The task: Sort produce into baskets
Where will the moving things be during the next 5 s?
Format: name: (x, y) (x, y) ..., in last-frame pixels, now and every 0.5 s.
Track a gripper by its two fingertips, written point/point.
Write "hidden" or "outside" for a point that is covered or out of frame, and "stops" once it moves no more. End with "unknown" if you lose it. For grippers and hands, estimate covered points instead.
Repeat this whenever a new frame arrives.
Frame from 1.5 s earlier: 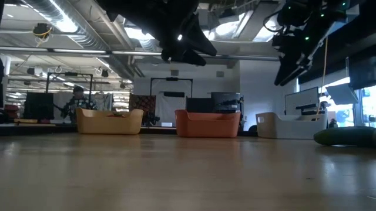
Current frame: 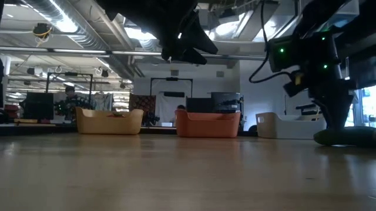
dark green cucumber: (348, 137) (338, 124) (328, 112) (318, 100) (290, 74) (285, 86) (284, 101) (289, 115) (291, 122) hidden hidden
robot's right gripper: (338, 129)/(332, 126) (338, 141)/(331, 136) (331, 134)/(328, 131) (299, 94)/(298, 92) (277, 66)/(278, 65) (269, 74)/(271, 72) (273, 96)/(275, 94) (277, 111)/(279, 108) (280, 114)/(285, 109) (283, 92)/(286, 88) (310, 89)/(310, 89)

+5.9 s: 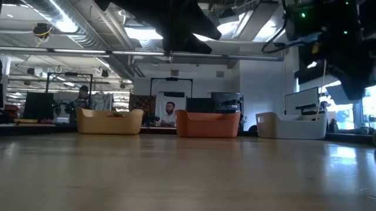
small round brownish-green fruit: (375, 138) (375, 138) (375, 138) (375, 138) (375, 138) (375, 138) (336, 133) (275, 124) (236, 108) (229, 102) (227, 111)
robot's right gripper: (360, 98)/(355, 98) outside/(366, 110) outside outside outside outside (340, 134)/(335, 132) (265, 122)/(265, 121) (229, 104)/(232, 104) (226, 99)/(229, 99) (222, 110)/(227, 110)

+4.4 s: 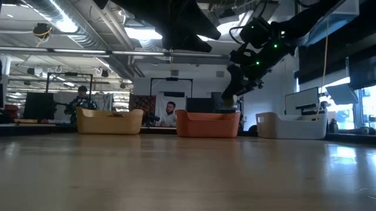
small round brownish-green fruit: (230, 101) (227, 109) hidden hidden hidden hidden hidden hidden hidden hidden hidden
robot's left gripper: (211, 49)/(219, 37) (211, 50)/(219, 37) (211, 49)/(219, 37) (211, 50)/(219, 37) (211, 50)/(219, 37) (211, 50)/(219, 37) (211, 50)/(219, 37) (211, 50)/(219, 37) (211, 50)/(219, 37) (210, 51)/(219, 38) (149, 58)/(160, 54)
robot's right gripper: (226, 97)/(229, 97) (222, 108)/(226, 108) (221, 110)/(228, 110) (225, 86)/(231, 88) (268, 65)/(267, 70) (316, 72)/(309, 80) (367, 64)/(355, 79) outside/(375, 84) outside outside (358, 109)/(349, 106)

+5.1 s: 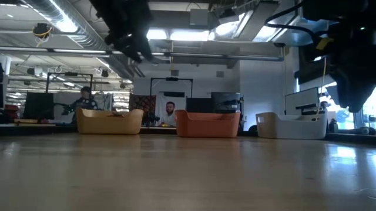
light green lettuce: hidden hidden hidden hidden hidden hidden hidden hidden hidden (99, 104) (115, 87)
robot's left gripper: (140, 63)/(151, 61) (139, 67)/(149, 67) (118, 82)/(131, 86) (100, 99)/(113, 103) (92, 113)/(103, 121) (94, 117)/(106, 123) (90, 121)/(102, 127) (93, 125)/(101, 128) (94, 125)/(99, 128) (94, 113)/(100, 115) (103, 87)/(109, 87)
robot's right gripper: (353, 109)/(344, 106) (333, 108)/(326, 102) (305, 105)/(301, 100) (302, 107)/(298, 101) (302, 107)/(297, 101) (302, 107)/(297, 101) (302, 107)/(297, 101) (301, 107)/(297, 100) (300, 106)/(296, 99) (295, 105)/(292, 98) (289, 75)/(287, 74)

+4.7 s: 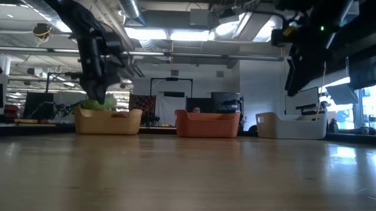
light green lettuce: (99, 104) (125, 75) (152, 46) (177, 26) (193, 15) (196, 13) (199, 13) (199, 13) (221, 24) (257, 62) (276, 93)
robot's left gripper: (96, 102)/(102, 104) (111, 79)/(116, 79) (151, 51)/(153, 45) (176, 33)/(176, 25) (192, 22)/(191, 14) (197, 19)/(196, 10) (198, 20)/(198, 11) (198, 24)/(199, 11) (195, 30)/(198, 14) (188, 45)/(192, 35) (186, 51)/(189, 41)
robot's right gripper: (289, 93)/(287, 88) (291, 64)/(287, 67) (262, 33)/(260, 43) (227, 31)/(228, 42) (215, 14)/(216, 28) outside/(211, 20) outside/(197, 15) (200, 5)/(198, 11) (215, 17)/(214, 21) (256, 64)/(257, 63) (277, 100)/(281, 99)

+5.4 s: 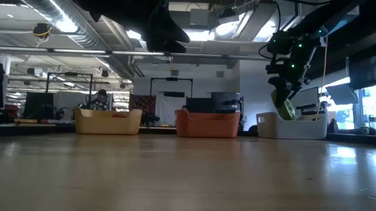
light green lettuce: (283, 106) (293, 120) stops
robot's left gripper: (186, 51)/(189, 41) (186, 51)/(189, 41) (187, 49)/(190, 40) (177, 62)/(179, 51) (136, 43)/(124, 10) (81, 47)/(64, 1) (42, 58)/(7, 3) outside outside outside outside
robot's right gripper: (280, 105)/(284, 104) (280, 107)/(289, 105) (263, 64)/(269, 70) (258, 26)/(255, 39) (257, 30)/(255, 43) (258, 29)/(255, 42) (260, 31)/(256, 44) (260, 30)/(257, 44) (261, 31)/(258, 46) (263, 36)/(260, 50) (262, 38)/(260, 50)

